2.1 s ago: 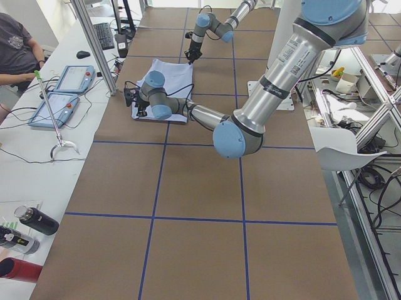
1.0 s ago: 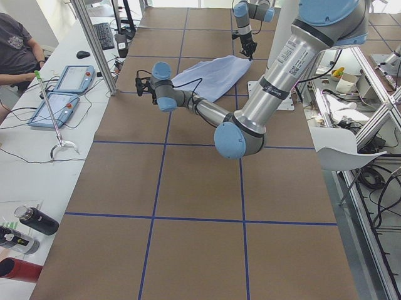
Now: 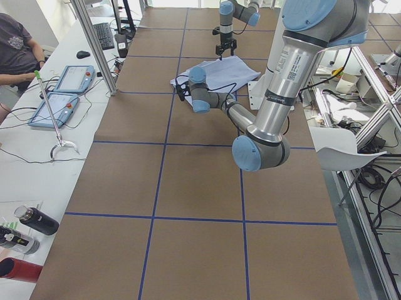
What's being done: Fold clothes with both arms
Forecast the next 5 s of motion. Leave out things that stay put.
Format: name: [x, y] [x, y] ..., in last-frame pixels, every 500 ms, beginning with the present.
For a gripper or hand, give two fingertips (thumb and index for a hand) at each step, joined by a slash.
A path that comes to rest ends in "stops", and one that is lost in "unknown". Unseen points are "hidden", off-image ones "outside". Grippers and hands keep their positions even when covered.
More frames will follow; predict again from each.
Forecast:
light blue shirt: [216, 81] [216, 81] [216, 81] [216, 81] [216, 81] [215, 81] [205, 85] [194, 89] [189, 91] stops
robot's left gripper: [197, 103]/[192, 91] [203, 106]/[199, 96] [201, 108]/[198, 100] [199, 109]/[197, 102] [198, 110]/[195, 105] [194, 110]/[193, 107] [176, 109]/[176, 109] [147, 103]/[147, 102] [140, 103]/[139, 94] [146, 100]/[146, 88] [151, 103]/[150, 92]
robot's right gripper: [222, 60]/[232, 56] [197, 53]/[207, 50] [190, 53]/[200, 50] [188, 55]/[198, 51] [187, 57]/[197, 53] [186, 58]/[195, 54] [185, 58]/[195, 54] [186, 58]/[195, 54] [192, 64]/[202, 60] [206, 74]/[216, 71] [216, 79]/[227, 76]

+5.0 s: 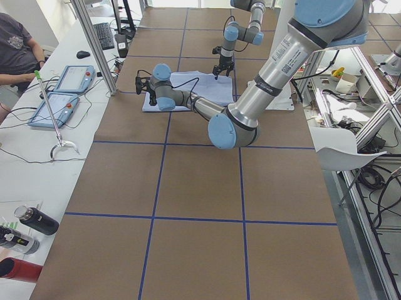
robot's left gripper: [151, 103]/[150, 92] [151, 103]/[150, 92] [152, 102]/[150, 91] [152, 101]/[150, 90] [152, 101]/[151, 90] [152, 101]/[151, 89] [152, 100]/[151, 88] [159, 97]/[157, 85] [194, 100]/[190, 89] [222, 107]/[217, 97] [231, 109]/[227, 101]
robot's right gripper: [216, 79]/[226, 76] [220, 75]/[231, 73] [220, 76]/[231, 75] [222, 78]/[232, 77] [221, 78]/[231, 77] [222, 78]/[230, 77] [225, 78]/[226, 78] [226, 76]/[226, 76] [230, 75]/[230, 75] stops

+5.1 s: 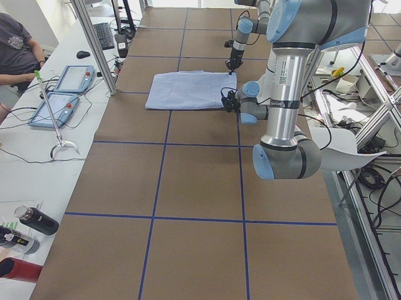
light blue shirt: [192, 91] [192, 91] [189, 90] [186, 90] [183, 90] [178, 91] [170, 90] [166, 90] stops
robot's left gripper: [232, 109]/[228, 102] [233, 108]/[231, 105] [234, 101]/[234, 101] [227, 86]/[227, 86] [198, 80]/[198, 79] [181, 86]/[181, 86] [166, 93]/[166, 93] [154, 101]/[154, 101] [144, 106]/[141, 98] [139, 103]/[136, 92] [142, 102]/[141, 90]
robot's right gripper: [231, 74]/[231, 74] [231, 74]/[231, 74] [230, 72]/[230, 72] [220, 61]/[221, 61] [197, 59]/[197, 59] [178, 63]/[179, 63] [166, 69]/[167, 69] [159, 74]/[160, 73] [148, 70]/[158, 68] [145, 65]/[156, 63] [149, 56]/[158, 52]

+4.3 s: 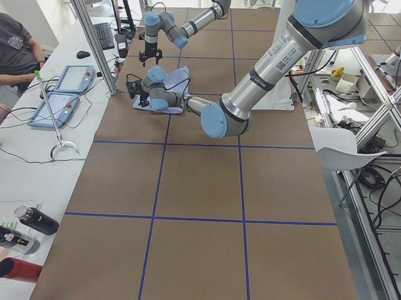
robot's left gripper: [140, 105]/[137, 94] [140, 100]/[137, 89] [143, 109]/[143, 97] [138, 128]/[143, 112] [127, 153]/[137, 137] [126, 177]/[140, 161] [150, 186]/[161, 166] [167, 190]/[176, 170] [163, 188]/[173, 169] [162, 185]/[172, 166] [161, 185]/[172, 166]
robot's right gripper: [145, 67]/[157, 65] [146, 61]/[156, 57] [152, 47]/[160, 43] [160, 31]/[165, 26] [176, 16]/[179, 11] [192, 8]/[193, 3] [200, 5]/[201, 0] stops

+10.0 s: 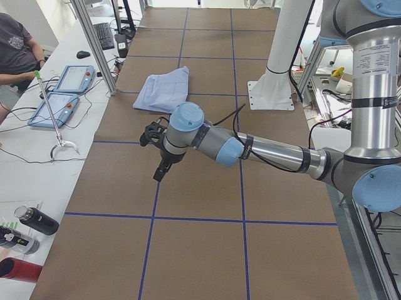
human hand on the right: [40, 67]/[41, 70] [40, 67]/[41, 70] [40, 67]/[41, 70] [40, 67]/[41, 70] [41, 67]/[42, 70] [38, 64]/[39, 68] [28, 55]/[31, 60] outside outside outside [1, 21]/[0, 17]
robot's left gripper: [159, 178]/[171, 160] [159, 179]/[171, 160] [159, 180]/[171, 161] [160, 180]/[172, 161] [160, 181]/[172, 163] [159, 181]/[171, 163] [160, 189]/[171, 170] [159, 192]/[170, 174] [160, 192]/[170, 173] [159, 190]/[170, 171] [158, 189]/[169, 170]

